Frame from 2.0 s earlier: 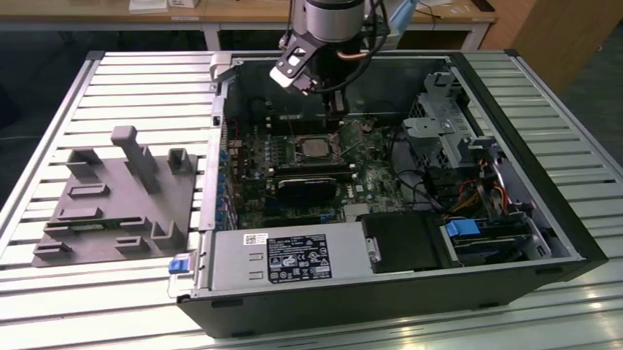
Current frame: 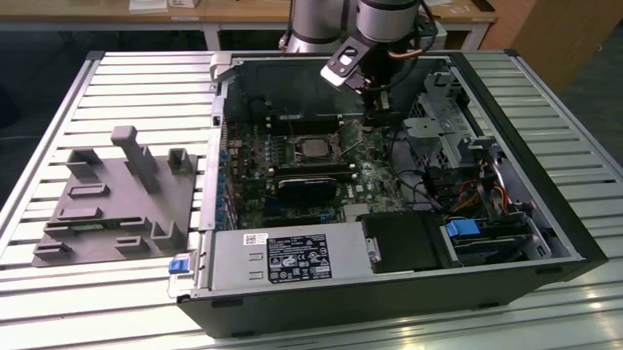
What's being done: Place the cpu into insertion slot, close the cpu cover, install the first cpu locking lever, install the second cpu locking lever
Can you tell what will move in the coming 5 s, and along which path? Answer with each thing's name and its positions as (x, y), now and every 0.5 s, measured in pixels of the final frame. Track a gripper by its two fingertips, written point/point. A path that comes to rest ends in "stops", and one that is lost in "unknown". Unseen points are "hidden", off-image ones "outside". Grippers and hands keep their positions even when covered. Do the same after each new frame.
gripper: (367, 129)/(367, 129) (370, 129)/(370, 129) (371, 131)/(371, 131) (371, 134)/(371, 133) (370, 135)/(370, 135) (370, 136)/(370, 136) (367, 136)/(367, 136) (359, 137)/(359, 137) (357, 137)/(357, 137) (356, 137)/(356, 137) (349, 137)/(349, 137)

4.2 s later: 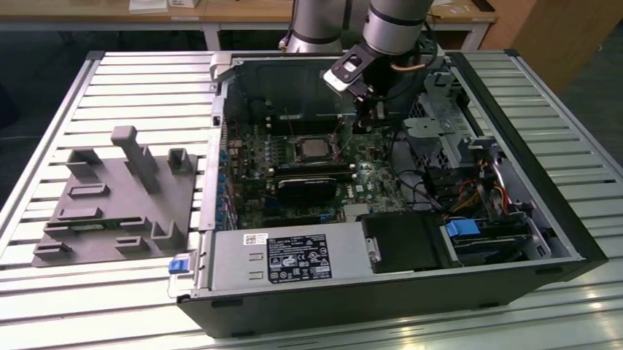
metal CPU locking lever: (345, 147) (342, 146) (339, 145) (336, 145) (334, 144) (331, 144) (329, 144) (327, 145) (325, 147) (322, 149) (320, 151)
gripper: (357, 137)/(357, 137) (354, 137)/(354, 137) (346, 137)/(346, 137) (340, 137)/(340, 137) (336, 138)/(336, 138) (335, 138)/(335, 138) (333, 138)/(333, 138) (330, 140)/(330, 140) (326, 143)/(326, 142) (321, 144)/(321, 144) (318, 146)/(318, 146)

